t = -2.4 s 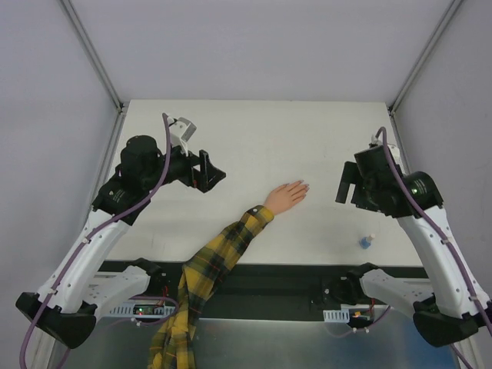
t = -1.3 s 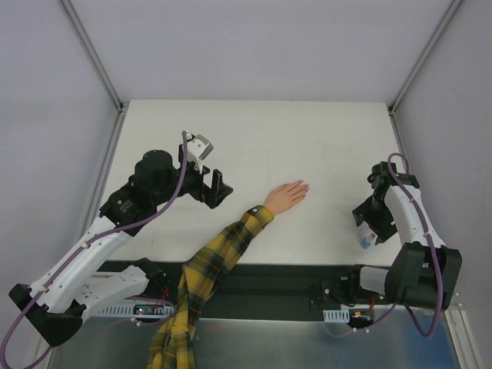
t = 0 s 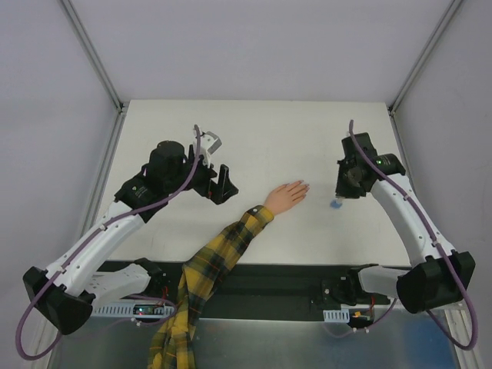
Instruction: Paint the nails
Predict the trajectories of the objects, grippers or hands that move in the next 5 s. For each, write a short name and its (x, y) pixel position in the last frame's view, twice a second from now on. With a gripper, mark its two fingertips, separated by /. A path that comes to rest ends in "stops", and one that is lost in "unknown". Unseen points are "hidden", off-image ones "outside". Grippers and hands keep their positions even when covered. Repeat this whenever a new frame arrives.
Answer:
blue nail polish bottle: (336, 204) (295, 216) (268, 222) (255, 219) (251, 217) (250, 208) (244, 200) (245, 215) (245, 219) (240, 203) (234, 197)
white cap with brush: (341, 198) (302, 210) (276, 215) (264, 212) (259, 209) (257, 200) (249, 192) (248, 207) (248, 209) (243, 192) (237, 187)
robot's left gripper: (218, 171)/(238, 187) (247, 190)/(252, 207) (258, 207)/(255, 226) (261, 212)/(257, 229) (259, 217)/(258, 223) (255, 206)/(256, 212) (249, 197)/(251, 203) (251, 205)/(253, 211) (251, 227)/(249, 233) (247, 199)/(249, 205) (242, 192)/(245, 197)
robot's right gripper: (340, 196)/(343, 196) (290, 211)/(291, 209) (273, 209)/(275, 208) (260, 207)/(262, 205) (256, 206)/(258, 204) (253, 198)/(268, 194) (243, 190)/(250, 189) (243, 197)/(245, 196) (240, 218)/(240, 215) (245, 192)/(262, 186) (233, 182)/(244, 180)

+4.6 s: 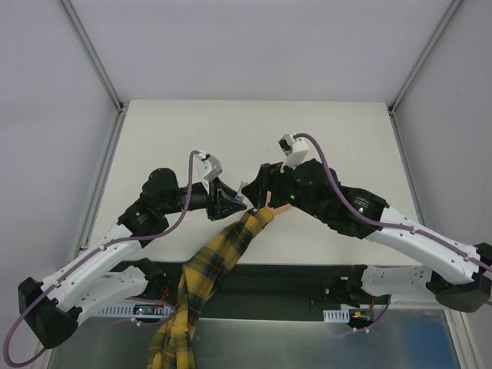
blue nail polish bottle: (238, 199) (233, 197) (242, 210) (242, 225) (239, 208) (235, 203) (237, 211) (239, 218) (238, 224) (239, 209) (238, 208)
white cap with brush: (241, 188) (236, 187) (244, 198) (244, 208) (240, 195) (237, 192) (239, 198) (241, 203) (242, 207) (241, 195) (241, 195)
robot's left gripper: (244, 195)/(247, 201) (241, 191)/(244, 197) (250, 207)/(250, 213) (249, 225)/(246, 231) (246, 202)/(247, 209) (244, 199)/(245, 205) (245, 203)/(246, 209) (246, 221)/(244, 227) (246, 219)/(245, 225) (245, 205)/(246, 212) (244, 203)/(245, 210)
robot's right gripper: (243, 189)/(261, 184) (233, 183)/(241, 182) (238, 197)/(240, 196) (234, 216)/(234, 213) (239, 201)/(255, 190) (233, 194)/(251, 188) (235, 197)/(237, 196) (232, 214)/(233, 211) (232, 214)/(234, 208) (238, 199)/(255, 190) (234, 195)/(238, 193)

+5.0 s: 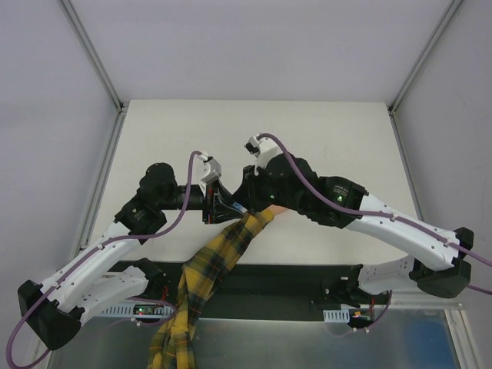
blue nail polish bottle: (238, 208) (238, 226) (238, 223) (240, 212) (240, 214) (239, 223) stops
white cap with brush: (241, 195) (241, 209) (242, 207) (243, 198) (243, 201) (243, 207) (245, 206) (245, 205) (247, 203) stops
robot's left gripper: (244, 203)/(245, 210) (245, 224)/(243, 230) (246, 221)/(244, 228) (246, 208)/(246, 214) (246, 208)/(246, 215) (247, 223)/(245, 229) stops
robot's right gripper: (235, 195)/(237, 193) (233, 216)/(233, 212) (237, 214)/(245, 199) (239, 197)/(254, 189) (240, 195)/(241, 194) (240, 209)/(240, 207) (241, 208)/(241, 205) (242, 207)/(242, 204) (244, 205)/(244, 202) (245, 203)/(245, 200) (246, 201)/(247, 199)

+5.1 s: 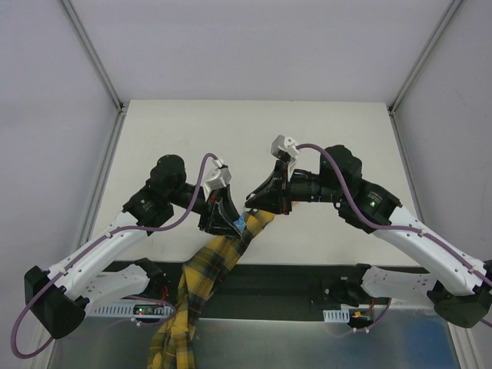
blue nail polish bottle: (239, 225) (240, 224) (241, 220) (240, 204) (242, 194) (254, 177) (257, 173) stops
white cap with brush: (250, 200) (253, 199) (258, 196) (288, 188) (316, 192) (317, 188) (313, 185) stops
robot's left gripper: (247, 226)/(245, 232) (248, 226)/(245, 232) (249, 221)/(247, 228) (246, 201)/(247, 208) (248, 194)/(250, 201) (261, 172)/(264, 177) stops
robot's right gripper: (246, 201)/(247, 199) (249, 203)/(250, 200) (253, 196)/(254, 193) (296, 181)/(299, 180) (318, 187)/(320, 187) (316, 185)/(318, 185) (312, 181)/(314, 182) stops

